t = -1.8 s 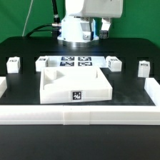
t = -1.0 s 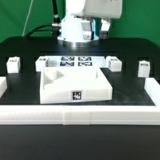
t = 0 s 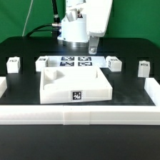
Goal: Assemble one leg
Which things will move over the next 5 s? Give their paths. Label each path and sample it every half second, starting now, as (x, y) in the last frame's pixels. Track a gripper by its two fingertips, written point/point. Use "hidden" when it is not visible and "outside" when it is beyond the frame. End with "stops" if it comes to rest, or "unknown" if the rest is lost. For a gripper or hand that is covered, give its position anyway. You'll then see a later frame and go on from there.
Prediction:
white square tabletop: (74, 84) (74, 84) (74, 84) (73, 85) (72, 86) (76, 86) (100, 90) (118, 94) (120, 95) stops
gripper: (93, 53)/(92, 48) (81, 62)/(78, 55) (75, 77)/(73, 68) (75, 74)/(74, 71) (75, 73)/(74, 72) (78, 73)/(78, 72) (101, 75)/(100, 74) (117, 80)/(116, 79) (119, 81)/(117, 79) (120, 85)/(116, 76) (122, 79)/(119, 71)

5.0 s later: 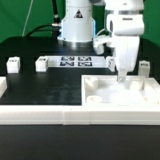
gripper: (122, 79)/(119, 71) (130, 67)/(128, 61) (126, 66)/(135, 61) (132, 64)/(153, 61) (134, 64)/(157, 62) (134, 64)/(158, 64) (130, 65)/(153, 66) (129, 63)/(153, 64) (135, 67)/(158, 67) (136, 68)/(158, 69) (142, 68)/(152, 69)

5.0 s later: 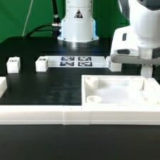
white table leg: (147, 69) (147, 63) (148, 57) (148, 52) (147, 46) (145, 40) (142, 44) (141, 46) (141, 52) (154, 62) (154, 67)
gripper: (142, 68)/(152, 69) (140, 66)/(150, 66) (140, 45)/(151, 44) (143, 50)/(154, 49) (137, 43)/(148, 41) (138, 36)/(150, 34) (133, 41)/(145, 40) (135, 41)/(147, 39) (133, 45)/(145, 44) (146, 55)/(159, 53) (147, 56)/outside

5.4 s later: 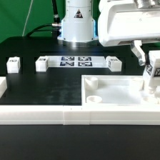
white table leg: (155, 71) (153, 79) (152, 81) (150, 83) (151, 83) stops
gripper: (148, 65)/outside (145, 71)/(159, 70) (145, 76)/(159, 75) (140, 77)/outside (136, 78)/outside (137, 67)/outside (139, 71)/outside (137, 70)/outside (141, 73)/outside (147, 71)/outside (146, 71)/outside

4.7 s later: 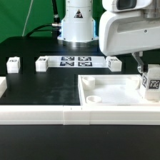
gripper: (146, 71)/outside (146, 71)/outside (148, 71)/(159, 73) (153, 70)/(159, 74) (149, 69)/outside (141, 70)/outside (138, 75)/outside (139, 76)/outside (146, 76)/outside (146, 75)/outside (148, 74)/outside

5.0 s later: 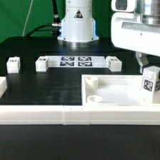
gripper: (148, 74)/outside (153, 74)/outside (149, 71)/outside (141, 73)/outside (140, 77)/outside (142, 79)/outside (145, 79)/(159, 78) (144, 78)/(159, 80) (148, 78)/outside (152, 77)/(159, 82) (152, 76)/outside

